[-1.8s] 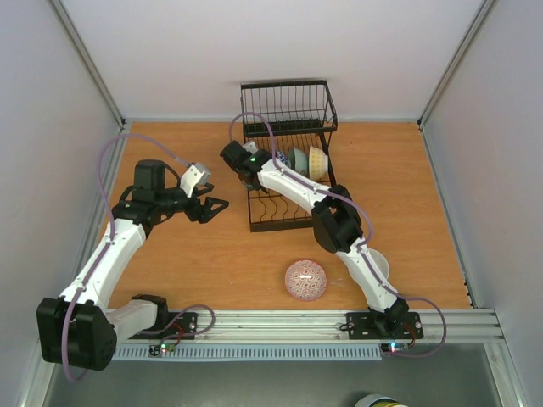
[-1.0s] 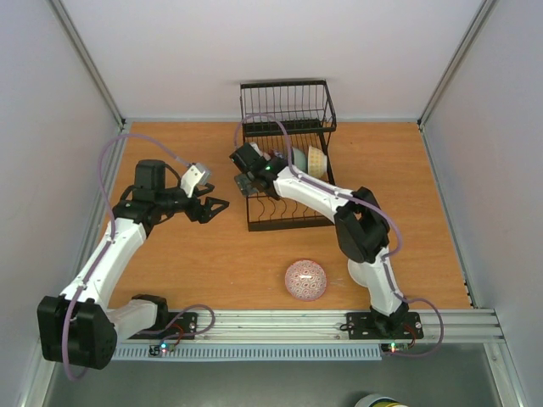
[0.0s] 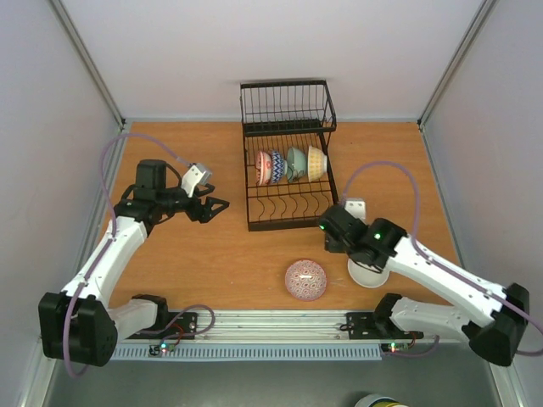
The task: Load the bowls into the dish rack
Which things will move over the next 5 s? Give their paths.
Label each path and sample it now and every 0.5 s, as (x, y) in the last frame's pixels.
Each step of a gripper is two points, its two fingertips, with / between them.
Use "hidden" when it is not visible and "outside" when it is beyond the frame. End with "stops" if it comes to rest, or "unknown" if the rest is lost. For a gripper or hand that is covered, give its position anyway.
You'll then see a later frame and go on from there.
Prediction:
plain white bowl: (368, 268) (368, 268) (368, 268) hidden hidden (367, 270) (371, 273) (371, 273) (371, 274) (365, 263) (332, 231)
robot's right gripper: (321, 229)/(346, 227) (360, 265)/(379, 270) (364, 266)/(380, 271) (360, 274)/(371, 278) (353, 273)/(359, 275) (330, 256)/(335, 256) (329, 255)/(336, 255) (336, 256)/(346, 256) (335, 266)/(342, 266) (340, 260)/(341, 260) (305, 224)/(305, 224)

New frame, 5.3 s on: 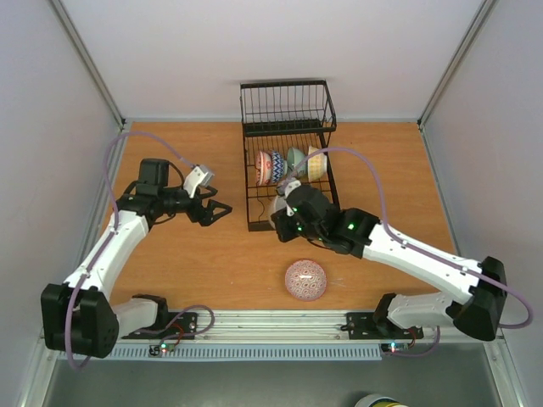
plain white bowl: (285, 213) (255, 220) (238, 221) (234, 218) (236, 213) (234, 215) (236, 210) (246, 196) (260, 190) hidden hidden
robot's left gripper: (218, 190)/(232, 208) (223, 194)/(234, 212) (228, 202)/(234, 217) (227, 202)/(234, 217) (230, 209)/(234, 222) (231, 212)/(234, 222) (221, 206)/(230, 219) (235, 188)/(249, 204) (255, 178)/(267, 196) (261, 183)/(269, 201) (266, 182)/(271, 200)
robot's right gripper: (264, 212)/(265, 212) (231, 229)/(231, 228) (216, 231)/(216, 230) (211, 236)/(211, 236) (214, 227)/(215, 227) (213, 230)/(216, 225) (234, 225)/(266, 201) (281, 223)/(318, 206) (301, 230)/(338, 219) (314, 233)/(352, 225) (306, 236)/(345, 233)

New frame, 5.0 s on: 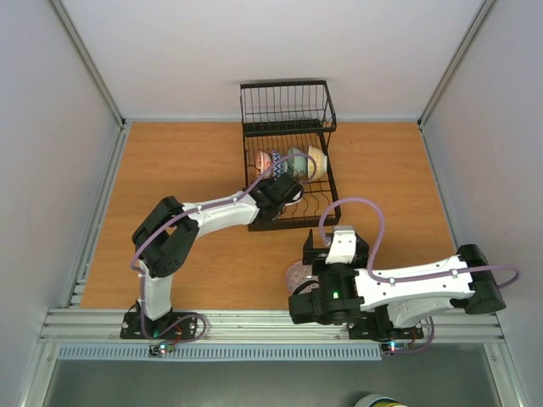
robot's left gripper: (266, 182)/(270, 200) (264, 179)/(272, 207) (272, 188)/(280, 218) (282, 203)/(289, 235) (248, 170)/(263, 203) (228, 170)/(245, 202) (196, 165)/(218, 177) (236, 184)/(253, 204) (271, 227)/(281, 254) (293, 245)/(299, 269) (296, 264)/(298, 274)
robot's right gripper: (307, 236)/(346, 233) (316, 232)/(355, 231) (318, 232)/(357, 231) (309, 234)/(349, 231) (328, 212)/(366, 213) (332, 204)/(367, 201) (309, 249)/(333, 246) (304, 269)/(325, 265) (325, 257)/(346, 259) stops

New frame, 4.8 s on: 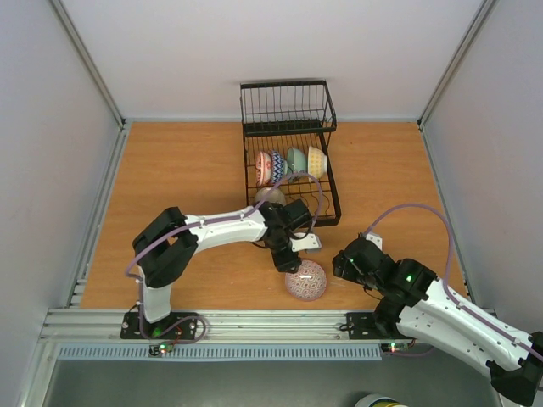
red speckled patterned bowl: (305, 280) (295, 277) (278, 241) (267, 218) (269, 219) (271, 220) hidden hidden hidden (305, 205) (307, 204)
robot's left gripper: (294, 258)/(298, 272) (297, 270)/(298, 270) (273, 214)/(273, 214) (263, 208)/(263, 208) (267, 212)/(267, 212) (268, 212)/(268, 212) (264, 205)/(269, 224) (244, 185)/(260, 209) (245, 185)/(261, 208) (248, 187)/(262, 211) (249, 188)/(263, 212)
robot's right gripper: (325, 257)/(347, 260) (319, 256)/(343, 258) (302, 245)/(324, 244) (266, 241)/(287, 228) (261, 238)/(280, 221) (264, 236)/(278, 223) (266, 233)/(284, 222) (271, 206)/(294, 197) (284, 205)/(306, 195) (293, 205)/(312, 195) (294, 205)/(312, 194)

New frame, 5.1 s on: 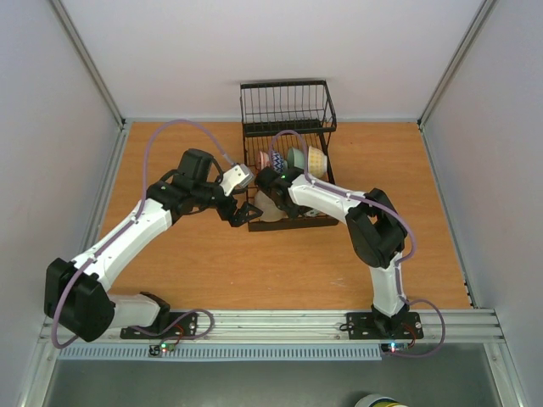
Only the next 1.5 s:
robot's right gripper: (294, 205)/(312, 194) (285, 205)/(309, 191) (284, 203)/(311, 189) (301, 190)/(336, 181)

